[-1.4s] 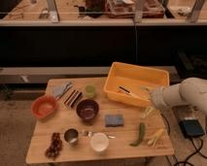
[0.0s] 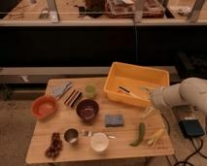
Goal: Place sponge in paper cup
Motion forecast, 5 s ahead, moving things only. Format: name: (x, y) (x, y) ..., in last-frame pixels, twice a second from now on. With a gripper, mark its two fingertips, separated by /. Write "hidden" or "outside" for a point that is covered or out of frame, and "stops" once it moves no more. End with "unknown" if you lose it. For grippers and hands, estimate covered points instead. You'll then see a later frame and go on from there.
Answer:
robot's right gripper: (141, 90)/(142, 115) (141, 90)/(142, 115) (141, 90)/(142, 116) (132, 94)/(136, 118) (127, 100)/(133, 124) (123, 106)/(129, 129) (123, 107)/(128, 129) (118, 106)/(124, 127) (115, 107)/(120, 127) (116, 112)/(119, 124) (119, 116)/(119, 118)

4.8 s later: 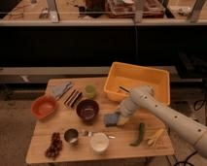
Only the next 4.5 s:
blue sponge: (113, 119) (114, 116) (113, 117) (109, 125) (107, 131) (104, 134) (103, 135) (102, 137) (103, 138) (104, 140)
robot's right gripper: (117, 115)/(118, 121) (119, 114)/(120, 117) (117, 114)/(120, 120) (115, 121)/(119, 128) (113, 127)/(117, 134) (111, 129)/(116, 135) (109, 130)/(114, 136) (107, 130)/(115, 139) (103, 124)/(120, 144) (103, 123)/(121, 144)

